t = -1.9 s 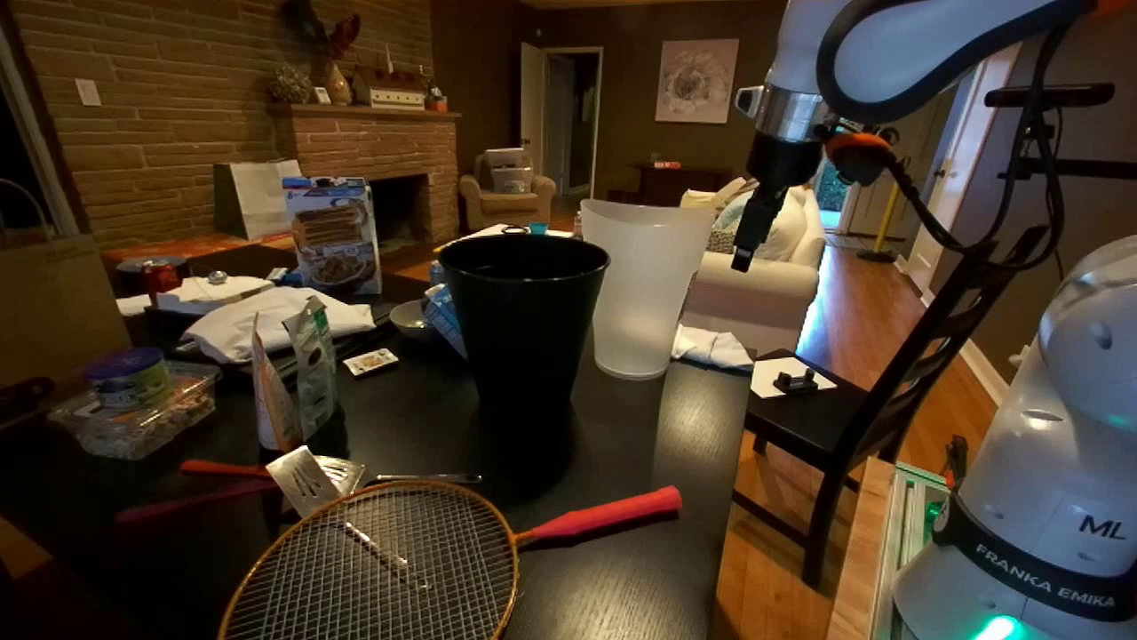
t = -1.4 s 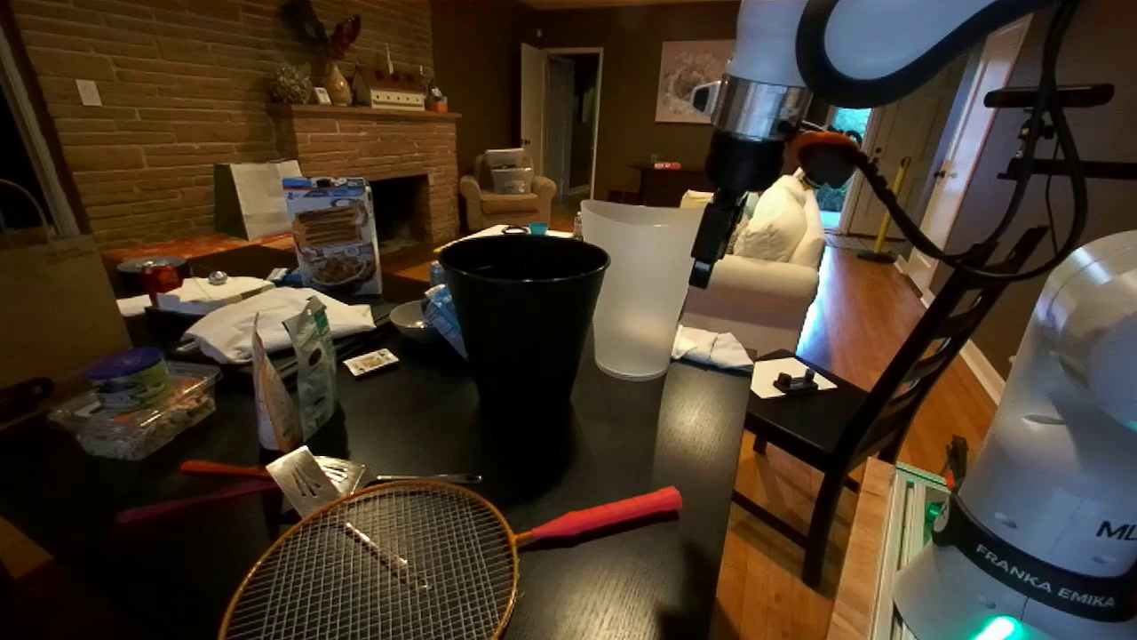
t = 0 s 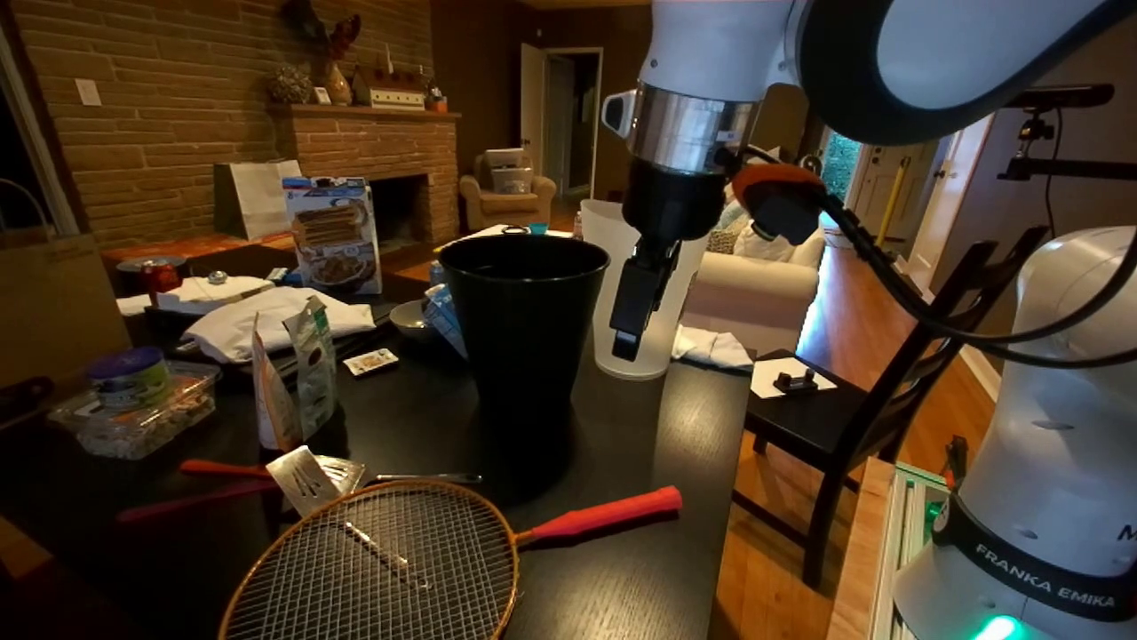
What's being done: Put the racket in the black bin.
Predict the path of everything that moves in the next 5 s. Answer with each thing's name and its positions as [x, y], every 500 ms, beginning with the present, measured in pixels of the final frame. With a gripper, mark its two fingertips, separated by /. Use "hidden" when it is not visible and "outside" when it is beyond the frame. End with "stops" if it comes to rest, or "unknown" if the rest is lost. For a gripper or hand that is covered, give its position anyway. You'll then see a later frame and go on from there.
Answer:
gripper: [647, 306]/[624, 352] [588, 348]/[564, 407] [525, 430]/[488, 510] [482, 452]/[439, 533] [482, 454]/[439, 536] [454, 467]/[420, 557] [420, 471]/[400, 570] [411, 529]/outside [408, 532]/outside [403, 530]/outside [369, 542]/outside

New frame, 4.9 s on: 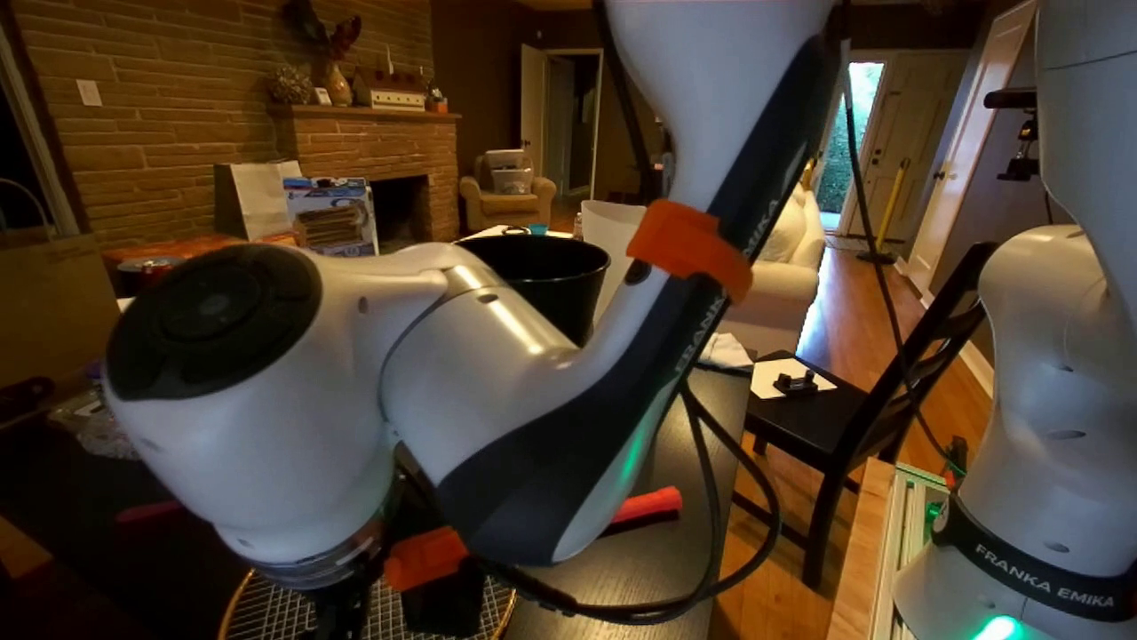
gripper: [384, 537]/outside [315, 553]/outside [294, 588]/outside [272, 603]/outside [256, 628]/outside [277, 611]/outside [277, 635]/outside [287, 628]/outside [293, 616]/outside [303, 620]/outside outside

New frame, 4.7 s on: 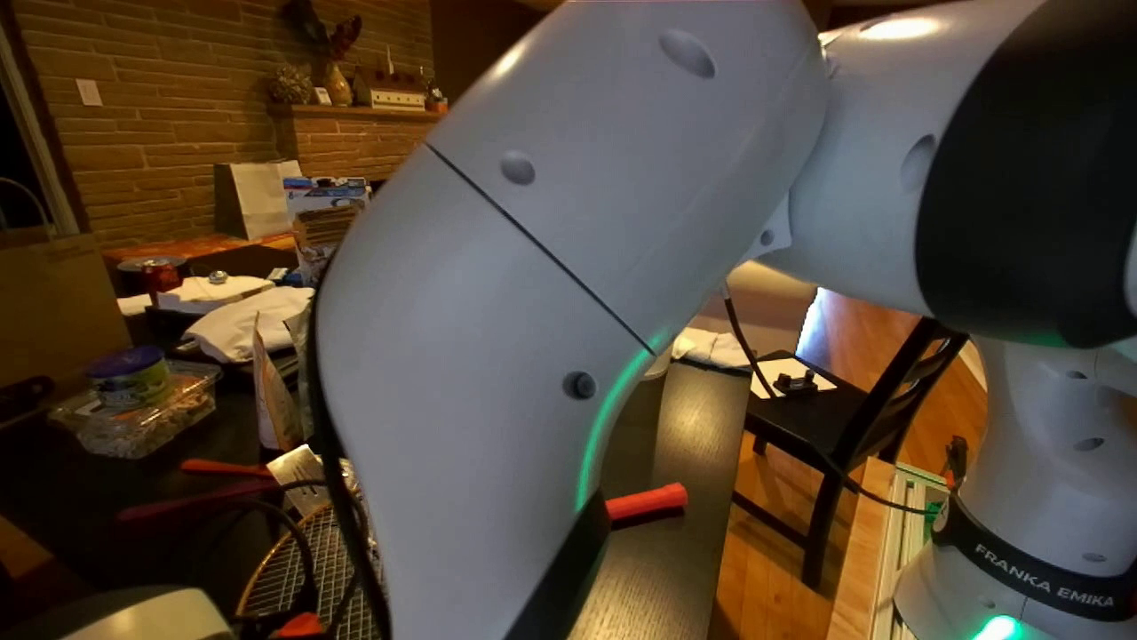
orange racket with red handle: [437, 560] [437, 560] [428, 557] [414, 550] [404, 531] [400, 506] [405, 473] [418, 454] [421, 434] [408, 419] [394, 404]
gripper: [303, 634]/outside outside outside outside [254, 599]/[250, 614] [240, 532]/[235, 546] [242, 449]/[238, 462] [243, 397]/[238, 410] [255, 347]/[249, 359] [246, 320]/[239, 332] [247, 274]/[240, 285]

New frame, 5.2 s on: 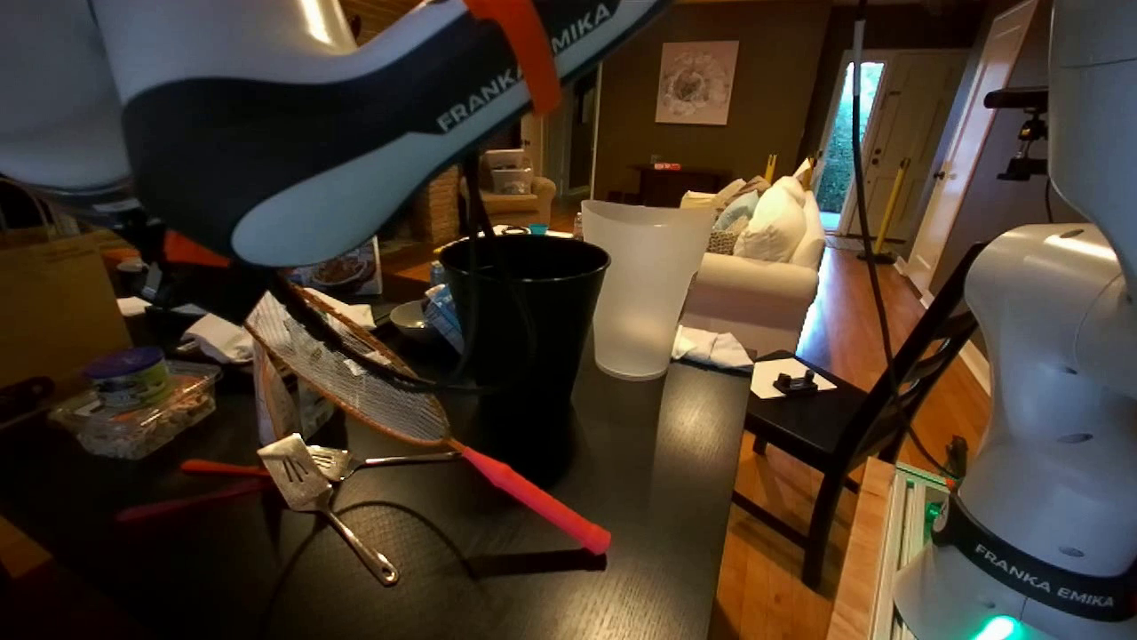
orange racket with red handle: [389, 398] [352, 368] [321, 338] [325, 336] [318, 330] [297, 310] [282, 278] [275, 226] [268, 174] [268, 135] [276, 112]
gripper: [248, 265]/[241, 276] [226, 221]/[218, 232] [213, 176]/[204, 186] [222, 178]/[214, 188] [220, 180]/[211, 190] [204, 135]/[194, 144] [214, 132]/[205, 142] [189, 58]/[179, 67] outside outside outside

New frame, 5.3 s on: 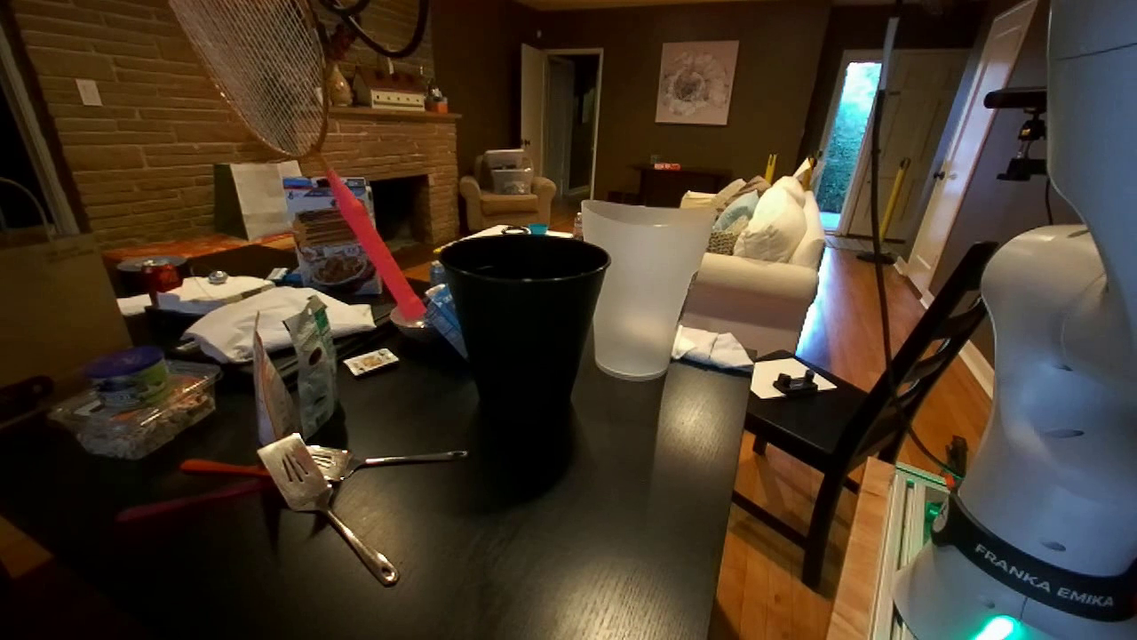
orange racket with red handle: [281, 96] [315, 80] [350, 63] [383, 54] [386, 59] [390, 63] [412, 71] [438, 87] [460, 107] [460, 125] [462, 131]

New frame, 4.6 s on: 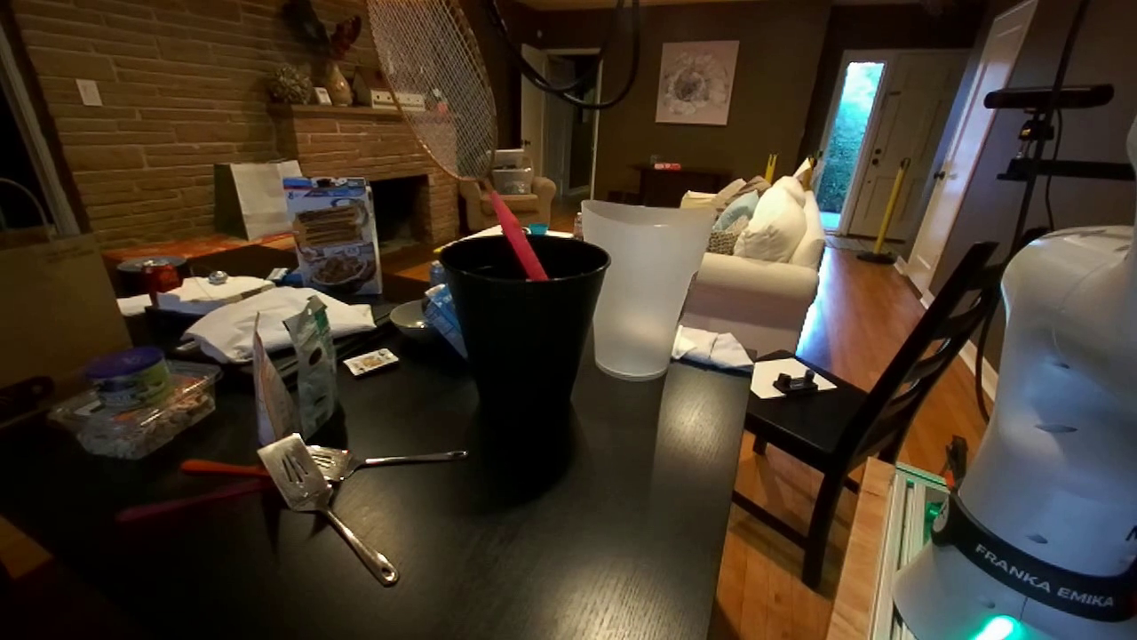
orange racket with red handle: [458, 128] [463, 131] [468, 141] [471, 165] [475, 183] [481, 205] [480, 213] [483, 207] [486, 205] [495, 212] [512, 235]
gripper: outside outside outside [420, 8]/[414, 17] [441, 39]/[435, 47] [451, 67]/[446, 76] [460, 78]/[455, 86] [463, 72]/[459, 81] [483, 71]/[480, 82] [506, 77]/[503, 89] [521, 67]/[515, 111]

